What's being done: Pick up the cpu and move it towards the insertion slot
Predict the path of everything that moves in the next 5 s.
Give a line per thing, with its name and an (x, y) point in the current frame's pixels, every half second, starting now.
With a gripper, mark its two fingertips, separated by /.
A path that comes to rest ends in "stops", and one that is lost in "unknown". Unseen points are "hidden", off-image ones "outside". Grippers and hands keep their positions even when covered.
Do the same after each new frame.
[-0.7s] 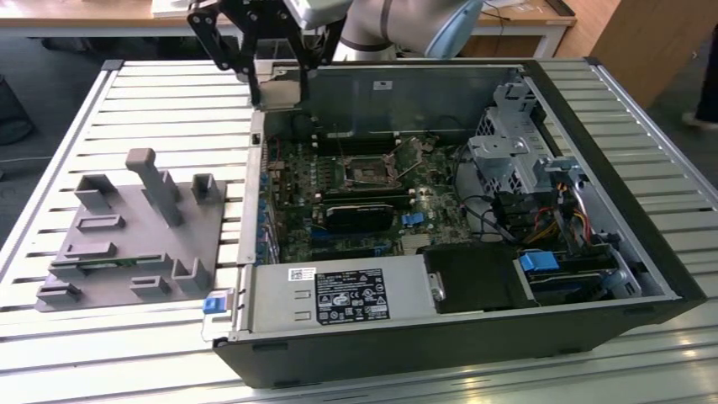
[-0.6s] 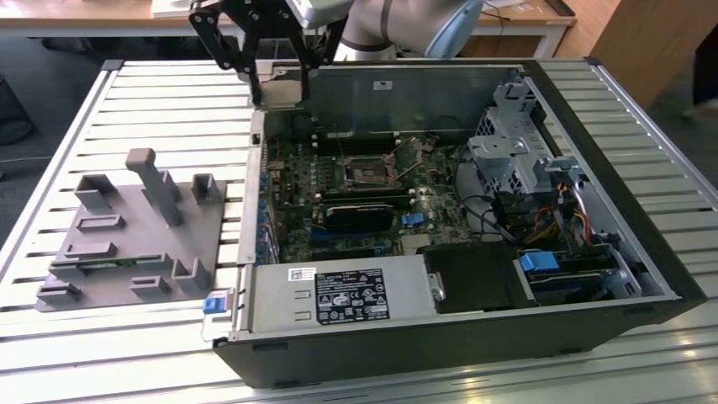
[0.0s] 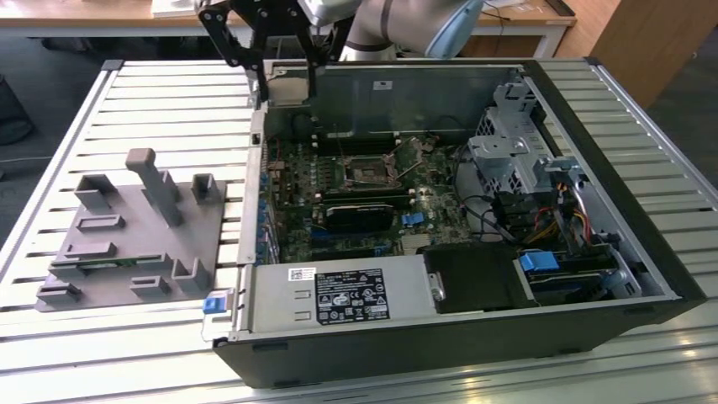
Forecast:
silver CPU chip: (287, 91) (292, 89) (297, 87) (301, 86) (305, 84) (310, 83) (314, 82) (320, 81) (326, 79) (332, 78) (338, 76)
gripper: (309, 91)/(267, 93) (313, 89)/(273, 91) (318, 88)/(277, 90) (321, 87)/(281, 89) (325, 85)/(285, 87) (328, 83)/(289, 85) (333, 82)/(294, 84) (340, 81)/(301, 83) (346, 79)/(307, 81) (351, 78)/(313, 80) (356, 77)/(318, 79)

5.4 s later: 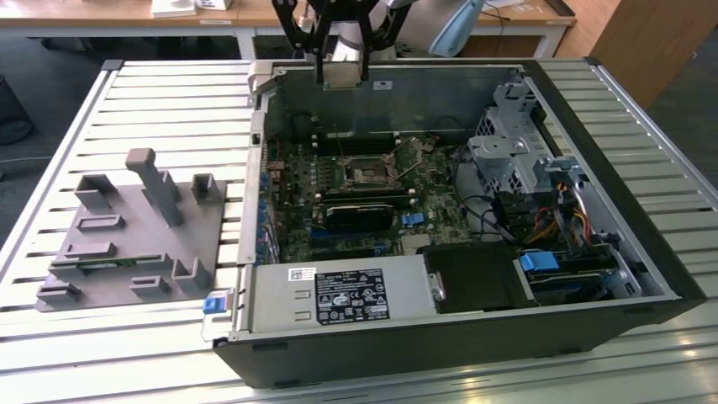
silver CPU chip: (342, 75) (349, 74) (356, 72) (365, 72) (371, 70) (375, 67) (376, 62) (380, 59) (390, 59) (398, 59) (404, 59)
gripper: (360, 75)/(322, 77) (365, 74)/(328, 75) (374, 73)/(337, 74) (382, 72)/(345, 73) (389, 71)/(353, 72) (392, 67)/(356, 69) (392, 63)/(356, 65) (396, 60)/(361, 62) (405, 60)/(370, 61) (415, 60)/(381, 61) (419, 60)/(385, 61)

